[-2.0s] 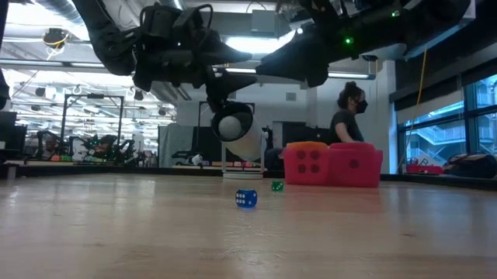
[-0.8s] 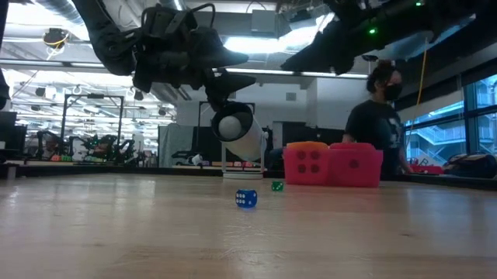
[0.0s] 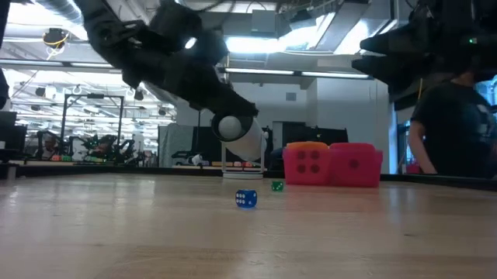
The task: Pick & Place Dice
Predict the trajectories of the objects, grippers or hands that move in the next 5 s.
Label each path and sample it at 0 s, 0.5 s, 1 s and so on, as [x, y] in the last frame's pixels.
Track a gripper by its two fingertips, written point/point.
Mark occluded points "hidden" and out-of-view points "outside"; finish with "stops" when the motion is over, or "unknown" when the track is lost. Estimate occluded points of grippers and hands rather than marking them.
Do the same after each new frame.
green die: [277, 186] [277, 186] [277, 186] [277, 186] [278, 186] [278, 186] [279, 186] [276, 150] [267, 81] [262, 72] [259, 74]
robot's left gripper: [256, 111]/[250, 107] [282, 150]/[278, 150] [284, 176]/[280, 177] [277, 182]/[274, 184] [277, 182]/[274, 184] [276, 182]/[275, 183] [277, 181]/[277, 182] [278, 148]/[278, 148] [265, 73]/[265, 73] [261, 68]/[261, 69] [259, 69]/[258, 71]
robot's right gripper: [359, 44]/[352, 63] [363, 47]/[353, 66] [363, 51]/[353, 70] [363, 52]/[353, 71] [363, 52]/[352, 71] [363, 52]/[353, 71] [363, 54]/[353, 73] [366, 40]/[353, 62] [344, 32]/[338, 58] [294, 47]/[290, 74] [263, 58]/[259, 86]

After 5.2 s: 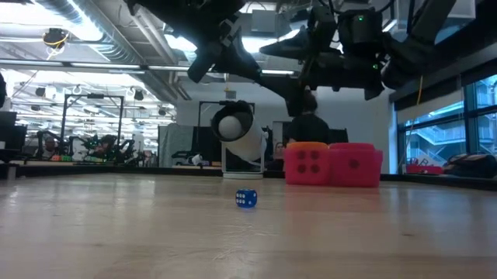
green die: [258, 75] [257, 73] [257, 72] [258, 71] [260, 69] [266, 56] [297, 70] [329, 91] [334, 102] hidden hidden
robot's left gripper: [257, 70]/[257, 72] [256, 71]/[256, 73] [256, 70]/[256, 72] [256, 70]/[256, 73] [258, 69]/[255, 77] [241, 47]/[239, 52] [231, 60]/[225, 56] [224, 71]/[219, 64] [222, 65]/[215, 56] [219, 69]/[212, 60] [217, 73]/[210, 64]
robot's right gripper: [258, 52]/[254, 79] [257, 55]/[254, 76] [256, 62]/[255, 72] [256, 64]/[255, 70] [257, 63]/[256, 68] [261, 53]/[259, 58] [291, 63]/[291, 66] [331, 103]/[332, 104] [334, 102]/[335, 102] [329, 134]/[331, 134] [333, 154]/[334, 154]

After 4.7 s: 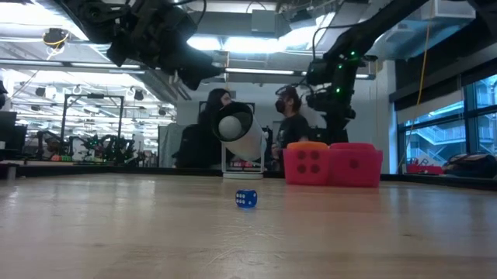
robot's left gripper: [218, 72]/[211, 62] [217, 73]/[210, 64] [217, 73]/[210, 64] [217, 74]/[210, 65] [216, 75]/[209, 65] [210, 84]/[204, 74] [210, 87]/[203, 77] [224, 54]/[213, 38] [217, 55]/[204, 41] [236, 115]/[221, 106] [253, 170]/[243, 170]
robot's right gripper: [329, 142]/[330, 142] [334, 161]/[335, 161] [335, 166]/[337, 166] [336, 164]/[341, 163] [331, 138]/[336, 139] [313, 45]/[312, 54] outside/[336, 1] [332, 22]/[325, 38] [325, 4]/[315, 23] [329, 7]/[321, 29] [332, 8]/[324, 30]

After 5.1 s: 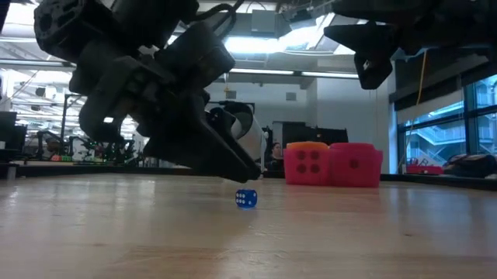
robot's left gripper: [255, 171]/[244, 172] [248, 180]/[237, 182] [249, 181]/[238, 184] [249, 187]/[238, 190] [264, 203]/[253, 208] [250, 213]/[238, 218] [227, 212]/[214, 218] [241, 198]/[229, 203] [246, 194]/[234, 199] [245, 194]/[235, 197] [250, 188]/[241, 190]

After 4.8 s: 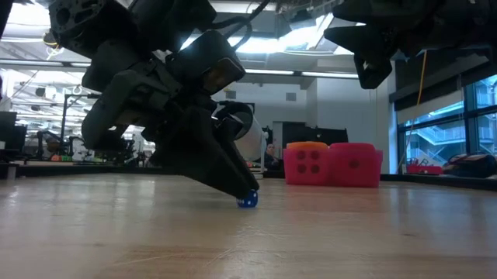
blue die: [247, 198] [248, 198] [248, 198] [250, 198] [253, 156] [231, 74] [225, 83] [219, 93] stops
robot's left gripper: [251, 186]/[244, 188] [255, 194]/[244, 198] [251, 200]/[244, 202] [251, 200]/[248, 201] [259, 156]/[257, 156] [235, 78]/[233, 77] [221, 88]/[220, 88] [224, 91]/[223, 91] [223, 93]/[222, 94] [217, 99]/[217, 100] [220, 95]/[220, 96]
robot's right gripper: [333, 13]/[324, 33] [333, 13]/[324, 33] [333, 13]/[324, 33] [333, 13]/[324, 33] [333, 13]/[324, 33] [311, 52]/[310, 66] [283, 94]/[282, 106] [232, 92]/[230, 107] [224, 73]/[221, 88] [223, 90]/[222, 104] [217, 86]/[216, 99]

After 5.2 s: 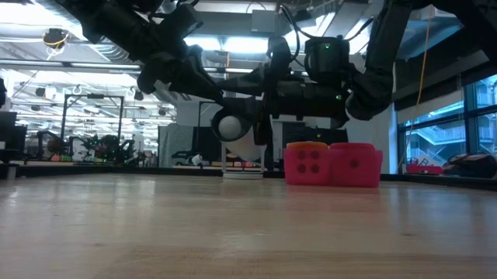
blue die: [217, 96] [219, 97] [219, 97] [218, 96] [218, 95] [219, 94] [225, 82] [236, 64] [255, 48] [309, 40] [344, 56]
robot's left gripper: [220, 95]/[220, 96] [221, 94]/[220, 95] [221, 94]/[220, 95] [220, 94]/[219, 95] [219, 94]/[219, 95] [221, 92]/[218, 97] [219, 77]/[216, 82] [202, 60]/[199, 61] [193, 57]/[190, 56] [179, 56]/[175, 51] [168, 49]/[163, 42]
robot's right gripper: [217, 85]/[216, 99] [217, 82]/[216, 96] [212, 80]/[211, 94] [212, 81]/[211, 94] [212, 84]/[211, 92] [212, 84]/[212, 90] [213, 79]/[212, 85] [219, 61]/[218, 68] [248, 43]/[248, 47] [308, 31]/[308, 34] [343, 51]/[343, 54]

